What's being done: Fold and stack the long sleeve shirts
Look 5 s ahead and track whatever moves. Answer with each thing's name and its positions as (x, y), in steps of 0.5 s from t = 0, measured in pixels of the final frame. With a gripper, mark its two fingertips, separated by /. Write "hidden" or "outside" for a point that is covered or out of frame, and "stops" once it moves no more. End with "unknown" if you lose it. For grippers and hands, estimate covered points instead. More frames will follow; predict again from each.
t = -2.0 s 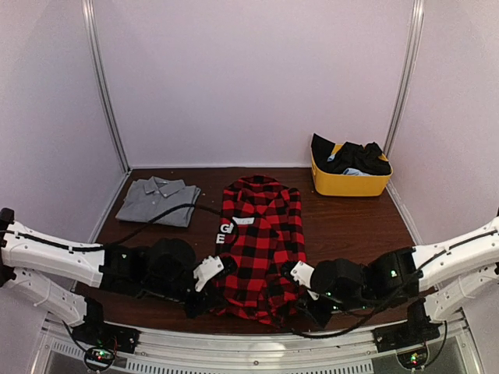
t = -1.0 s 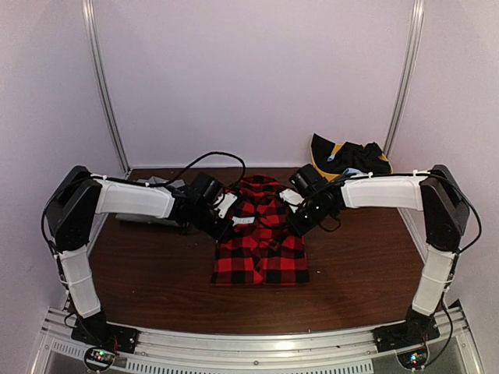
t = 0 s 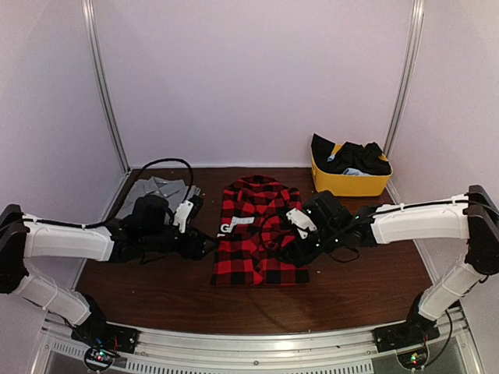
red and black plaid shirt: (260, 233) (260, 233) (260, 233) (260, 233) (260, 233) (261, 233) (263, 234) (266, 257) (264, 277) (263, 262) (264, 249)
left gripper: (218, 240)/(211, 249) (219, 281)/(203, 294) (217, 282)/(201, 296) (217, 288)/(203, 302) (226, 296)/(213, 306) (228, 294)/(218, 301) (224, 290)/(218, 295) (229, 316)/(225, 320) (223, 320)/(220, 324) (226, 250)/(224, 253) (238, 221)/(236, 224)
right gripper: (279, 252)/(289, 263) (280, 283)/(295, 296) (285, 284)/(301, 298) (288, 284)/(304, 298) (290, 283)/(304, 295) (293, 283)/(302, 291) (295, 283)/(300, 288) (303, 307)/(306, 311) (304, 314)/(307, 317) (308, 253)/(309, 256) (310, 235)/(312, 238)

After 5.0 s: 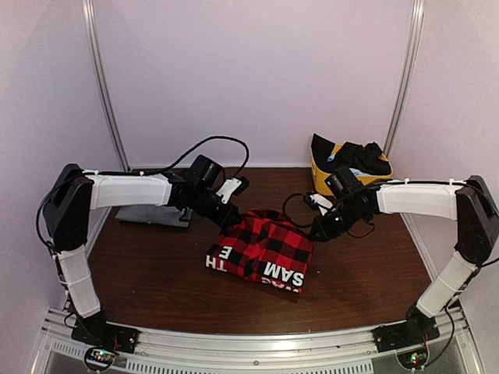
red and black plaid shirt: (264, 249) (264, 248) (261, 243) (261, 243) (261, 241) stops
left gripper: (238, 221)/(235, 224) (244, 223)/(241, 226) (239, 219)/(236, 222) (239, 218)/(236, 221) (237, 212)/(234, 215) (239, 209)/(236, 212) (241, 203)/(236, 210) (241, 191)/(235, 201) (247, 192)/(241, 202) (256, 203)/(251, 213) (249, 203)/(244, 214)
right gripper: (310, 235)/(312, 238) (310, 233)/(313, 236) (301, 231)/(304, 234) (298, 232)/(301, 236) (300, 223)/(302, 226) (302, 221)/(304, 225) (308, 224)/(313, 229) (299, 218)/(306, 226) (289, 219)/(297, 229) (294, 229)/(300, 240) (297, 220)/(304, 231)

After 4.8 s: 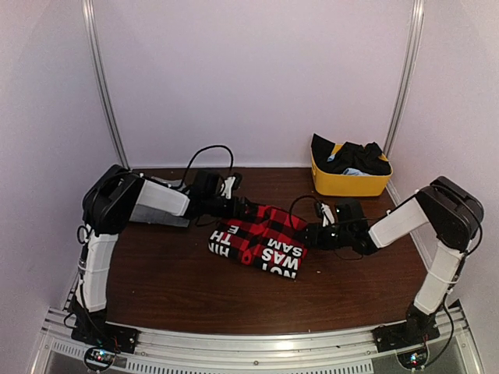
red and black plaid shirt: (261, 238) (261, 238) (262, 238) (256, 250) (253, 256) (253, 256) (253, 256) (279, 241) (328, 220) (348, 234) (298, 250)
left gripper: (256, 206)/(250, 216) (242, 200)/(236, 213) (234, 229)/(226, 241) (224, 234)/(218, 245) (220, 242)/(213, 254) (222, 249)/(217, 260) (225, 257)/(221, 267) (225, 258)/(218, 269) (215, 250)/(206, 264) (206, 245)/(198, 260) (184, 236)/(179, 252)
right gripper: (299, 233)/(305, 244) (295, 204)/(304, 216) (287, 213)/(296, 226) (286, 241)/(296, 251) (287, 231)/(298, 240) (280, 231)/(289, 239) (272, 235)/(278, 241) (290, 221)/(293, 225) (332, 197)/(335, 200) (326, 220)/(330, 219) (266, 267)/(270, 266)

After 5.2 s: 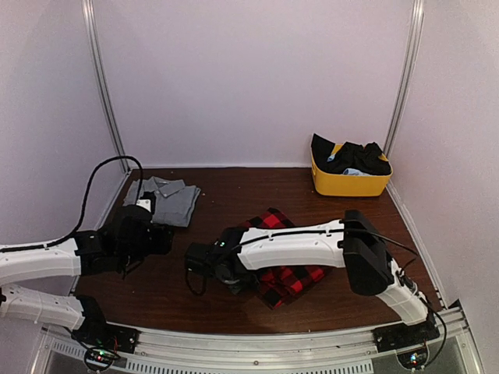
red and black plaid shirt: (274, 258) (274, 258) (272, 258) (257, 259) (228, 261) (224, 262) (227, 261) (242, 258) stops
left gripper: (174, 232)/(169, 249) (183, 235)/(176, 251) (201, 242)/(192, 256) (202, 244)/(193, 257) (185, 242)/(181, 251) (183, 258)/(177, 269) (186, 263)/(183, 270) (205, 229)/(201, 235) (198, 204)/(191, 213) (177, 199)/(172, 206) (175, 217)/(172, 221)
right gripper: (237, 290)/(242, 289) (254, 258)/(263, 268) (293, 242)/(300, 253) (285, 261)/(289, 268) (244, 261)/(248, 267) (248, 233)/(257, 242) (256, 245)/(262, 251) (276, 255)/(281, 262) (276, 248)/(283, 259) stops

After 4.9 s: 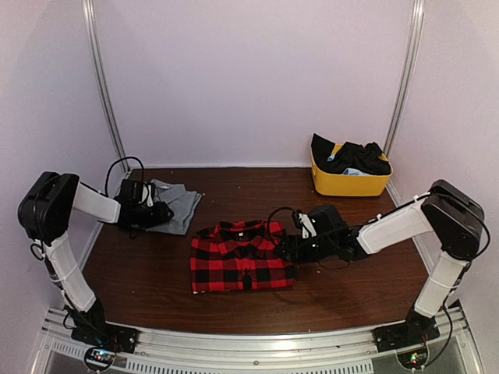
red and black plaid shirt: (242, 258) (242, 258) (242, 258) (242, 258) (245, 258) (253, 259) (240, 222) (189, 212) (163, 220) (161, 227) (160, 228)
folded gray shirt: (160, 206) (163, 230) stops
left gripper: (173, 212)/(171, 217) (184, 237)/(179, 242) (189, 239)/(180, 251) (199, 256)/(190, 268) (211, 266)/(206, 273) (222, 264)/(220, 267) (208, 214)/(206, 218) (158, 203)/(157, 207) (136, 209)/(134, 214) (134, 217)/(130, 226) (134, 209)/(127, 222)
right gripper: (274, 248)/(281, 259) (274, 248)/(281, 259) (274, 248)/(281, 259) (274, 247)/(281, 258) (274, 251)/(278, 258) (281, 252)/(284, 256) (269, 219)/(271, 222) (219, 206)/(222, 210) (189, 212)/(192, 216) (192, 222)/(196, 228) (205, 214)/(214, 225)

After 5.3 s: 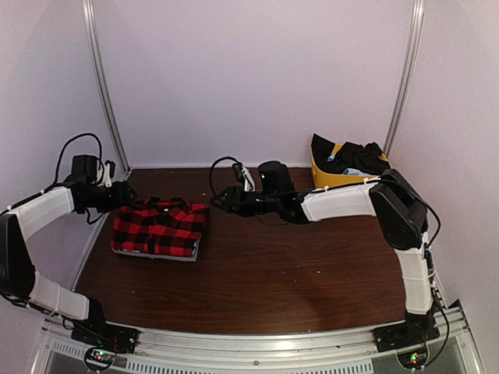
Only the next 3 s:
left gripper: (136, 193)/(129, 203) (155, 196)/(148, 207) (175, 199)/(167, 210) (186, 199)/(179, 212) (186, 194)/(181, 209) (186, 190)/(182, 207) (165, 165)/(162, 188)
right gripper: (211, 200)/(223, 210) (228, 211)/(241, 220) (245, 221)/(259, 231) (264, 225)/(278, 235) (285, 219)/(298, 231) (306, 213)/(319, 226) (333, 184)/(343, 204)

